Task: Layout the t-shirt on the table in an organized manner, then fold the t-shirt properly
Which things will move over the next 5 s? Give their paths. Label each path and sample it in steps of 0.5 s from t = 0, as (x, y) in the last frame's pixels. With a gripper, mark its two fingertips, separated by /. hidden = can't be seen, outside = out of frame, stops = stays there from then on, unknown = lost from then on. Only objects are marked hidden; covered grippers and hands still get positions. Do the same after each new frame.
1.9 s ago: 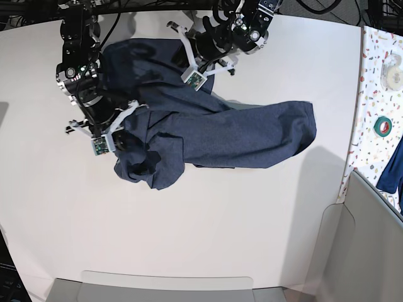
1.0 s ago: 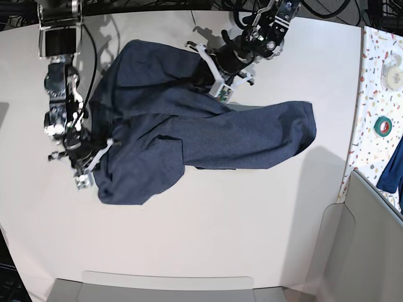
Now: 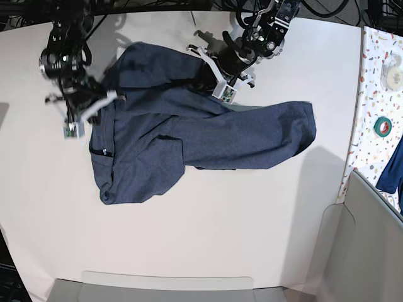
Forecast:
navy blue t-shirt: (180, 125) (180, 125) (179, 125) (175, 127) (172, 129) (172, 127) (172, 124) (172, 123) (172, 123) (171, 120) (169, 117)
robot's left gripper: (208, 71)/(205, 70) (207, 72)/(204, 71) (207, 72)/(204, 71) (207, 72)/(204, 71) (207, 72)/(204, 71) (198, 64)/(195, 62) (204, 62)/(192, 55) (213, 85)/(200, 80) (258, 106)/(257, 105) (269, 101)/(257, 99) (300, 104)/(284, 98)
robot's right gripper: (101, 123)/(101, 123) (111, 92)/(111, 92) (121, 95)/(121, 95) (60, 85)/(60, 85) (69, 100)/(69, 100) (119, 107)/(119, 107) (120, 104)/(120, 104) (161, 95)/(161, 95) (154, 79)/(154, 79) (138, 64)/(138, 64) (126, 59)/(126, 59)

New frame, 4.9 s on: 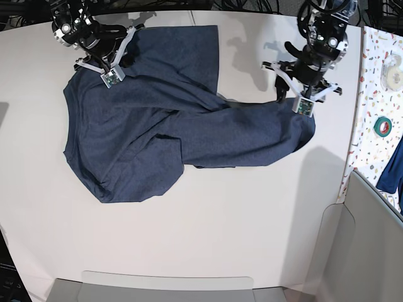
robot's left gripper: (294, 103)/(279, 98) (292, 91)/(278, 81) (291, 99)/(283, 87) (296, 104)/(290, 92) (302, 94)/(299, 81) (297, 100)/(296, 88) (295, 94)/(295, 94) (303, 125)/(303, 125) (304, 125)/(300, 115) (339, 126)/(328, 122) (318, 98)/(309, 98)
robot's right gripper: (127, 58)/(127, 58) (125, 59)/(125, 59) (125, 59)/(125, 59) (125, 59)/(125, 59) (125, 61)/(125, 61) (125, 61)/(125, 61) (125, 61)/(125, 61) (125, 61)/(125, 61) (123, 61)/(123, 61) (123, 61)/(123, 61) (120, 64)/(120, 64)

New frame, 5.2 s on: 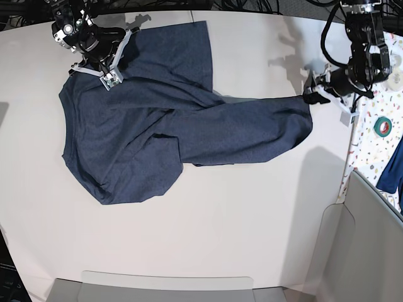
navy blue t-shirt: (166, 115) (166, 115) (166, 115) (162, 116) (161, 119) (168, 128) (168, 136) (179, 150) (181, 155) (181, 143) (180, 142)
robot's left gripper: (313, 95)/(305, 97) (307, 99)/(298, 102) (299, 101)/(299, 101) (311, 157)/(310, 157) (299, 178)/(299, 178) (307, 221)/(307, 222) (289, 256)/(288, 256) (309, 297)/(309, 297) (292, 292)/(291, 292) (285, 222)/(274, 229) (331, 177)/(324, 185)
robot's right gripper: (120, 63)/(120, 63) (119, 62)/(119, 62) (119, 62)/(119, 62) (117, 61)/(117, 61) (116, 62)/(116, 62) (116, 61)/(116, 61) (116, 61)/(116, 61) (115, 60)/(115, 60) (114, 59)/(114, 59) (114, 60)/(114, 60) (110, 77)/(108, 78)

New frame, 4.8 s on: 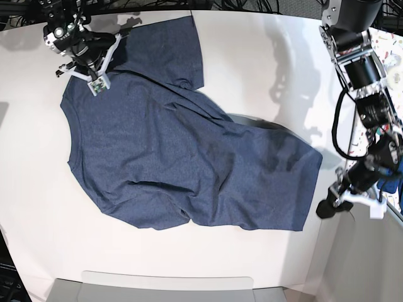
robot's left gripper: (320, 212)/(313, 220) (323, 144)/(318, 151) (284, 112)/(278, 119) (263, 112)/(253, 111) (260, 112)/(248, 110) (249, 126)/(236, 124) (244, 129)/(243, 129) (255, 114)/(254, 114) (268, 98)/(260, 95) (255, 110)/(245, 103) (235, 121)/(225, 114)
robot's right gripper: (109, 64)/(107, 65) (103, 96)/(100, 97) (96, 137)/(93, 137) (89, 126)/(86, 126) (90, 126)/(87, 126) (91, 110)/(89, 110) (98, 106)/(95, 106) stops

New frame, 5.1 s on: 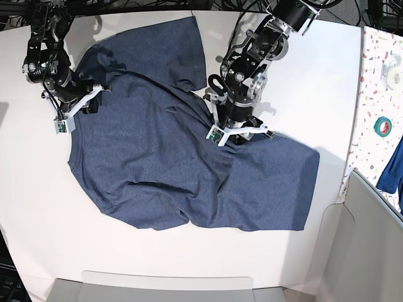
robot's left gripper: (233, 123)/(223, 116) (226, 131)/(222, 129) (240, 117)/(239, 117) (272, 109)/(271, 109) (321, 134)/(312, 138) (299, 118)/(293, 123) (292, 116)/(287, 120) (290, 120)/(284, 125) (294, 136)/(288, 143) (282, 149)/(279, 155) (264, 185)/(264, 185)
robot's right gripper: (98, 105)/(95, 105) (98, 105)/(95, 105) (117, 128)/(114, 128) (127, 124)/(124, 124) stops

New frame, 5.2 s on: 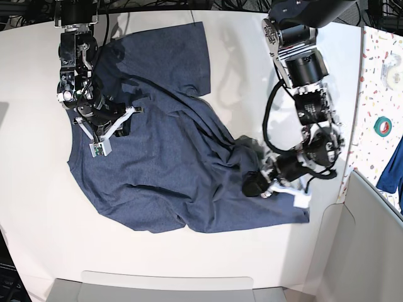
navy blue t-shirt: (171, 140) (159, 135) (153, 133) (154, 133) (154, 133) (154, 133) (154, 133) (154, 133) (154, 133) (158, 134) (161, 135)
robot's left gripper: (242, 193)/(242, 194) (187, 199)/(187, 199) (155, 211)/(153, 211) (180, 213)/(169, 220) (223, 191)/(213, 197) (240, 169)/(230, 176) (241, 183)/(231, 190) (232, 189)/(223, 197) (225, 190)/(222, 192) (235, 199)/(234, 199) (286, 190)/(285, 190)

